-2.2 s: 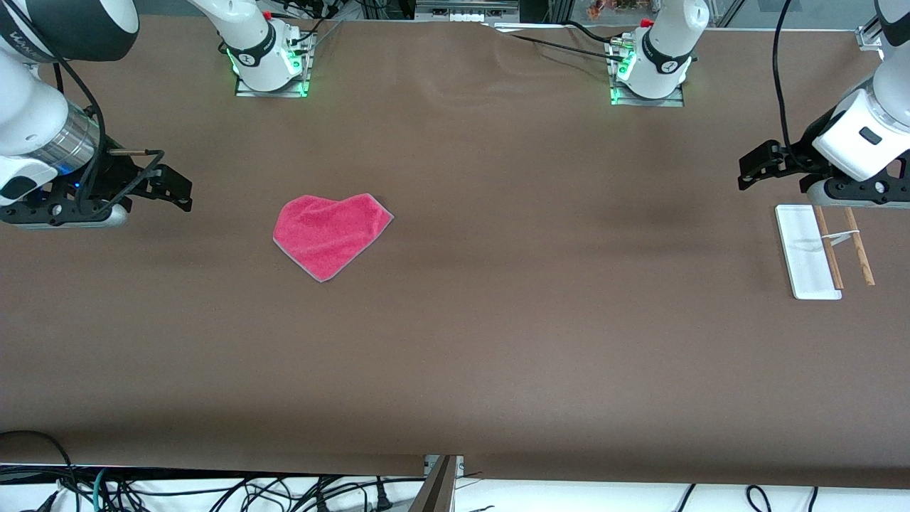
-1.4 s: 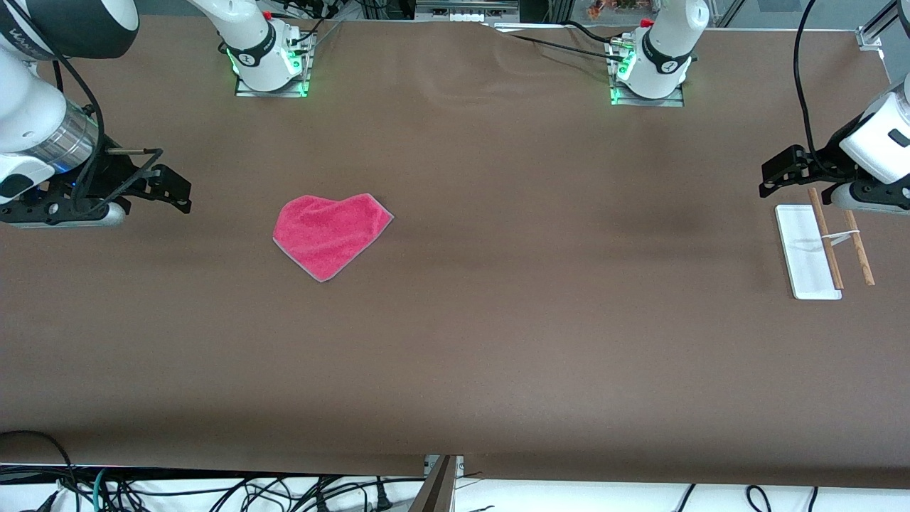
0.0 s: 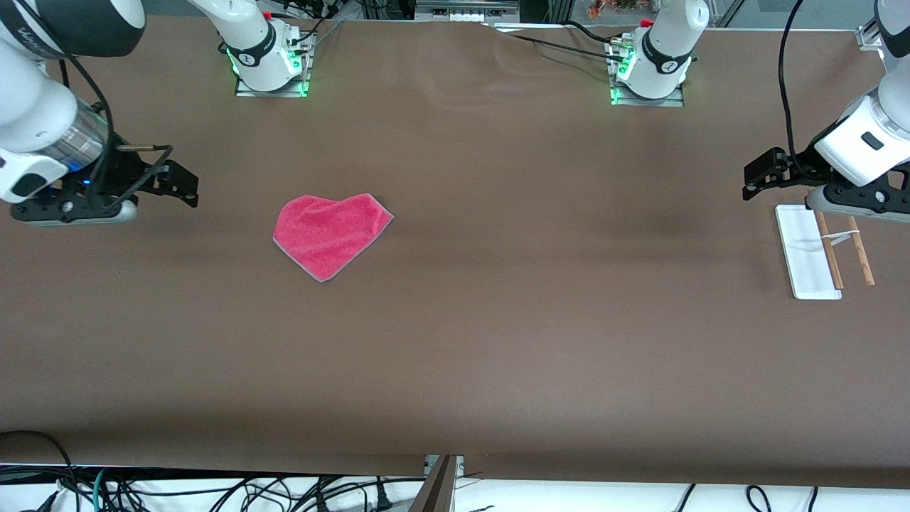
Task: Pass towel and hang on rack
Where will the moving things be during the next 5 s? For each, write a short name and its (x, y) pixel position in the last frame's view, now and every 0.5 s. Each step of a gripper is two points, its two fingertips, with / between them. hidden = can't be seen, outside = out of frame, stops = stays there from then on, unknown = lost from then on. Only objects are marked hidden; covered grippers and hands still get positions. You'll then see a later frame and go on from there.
pink towel: (330, 235) (330, 235) (330, 235) (330, 235) (331, 235) (339, 236) (366, 239) (429, 249) (480, 214) (509, 212) (508, 210)
robot's left gripper: (746, 194)/(803, 203) (731, 200)/(788, 210) (730, 200)/(787, 210) (734, 201)/(792, 210) (734, 201)/(791, 210) (725, 202)/(781, 213) (720, 214)/(776, 225) (643, 221)/(690, 239) (599, 212)/(631, 242) (561, 219)/(571, 258) (536, 194)/(533, 237)
robot's right gripper: (139, 205)/(194, 203) (243, 253)/(289, 248) (292, 284)/(330, 281) (304, 275)/(339, 273) (312, 270)/(335, 269) (325, 271)/(326, 271) (351, 262)/(352, 262) (422, 232)/(423, 232) (489, 202)/(490, 203) (519, 191)/(519, 192) (521, 191)/(522, 191)

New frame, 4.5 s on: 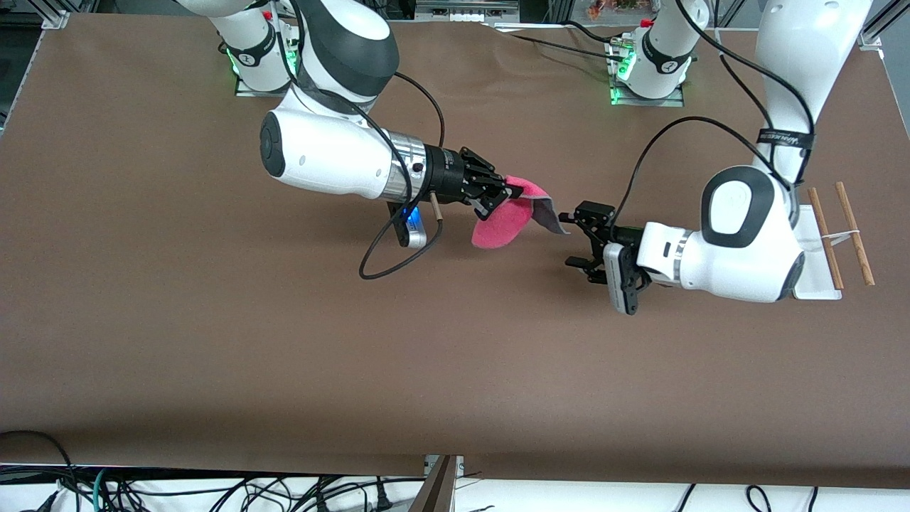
pink towel: (512, 212) (508, 210) (506, 210) (512, 208) (592, 249) (727, 270) (813, 259) (838, 248) (838, 247) (836, 245) (831, 245)
robot's left gripper: (558, 217)/(566, 257) (535, 195)/(532, 235) (529, 206)/(528, 211) (534, 211)/(534, 212) (592, 226)/(592, 227) (753, 239)/(753, 240) (875, 219)/(876, 220) (907, 224)/(908, 225) (896, 242)/(896, 242) (894, 244)/(899, 250) outside
robot's right gripper: (519, 191)/(520, 192) (521, 191)/(522, 191) (521, 191)/(522, 192) (515, 185)/(524, 202) (469, 210)/(484, 251) (412, 226)/(439, 258) (302, 205)/(344, 217) (192, 180)/(243, 179) (141, 194)/(193, 193) stops

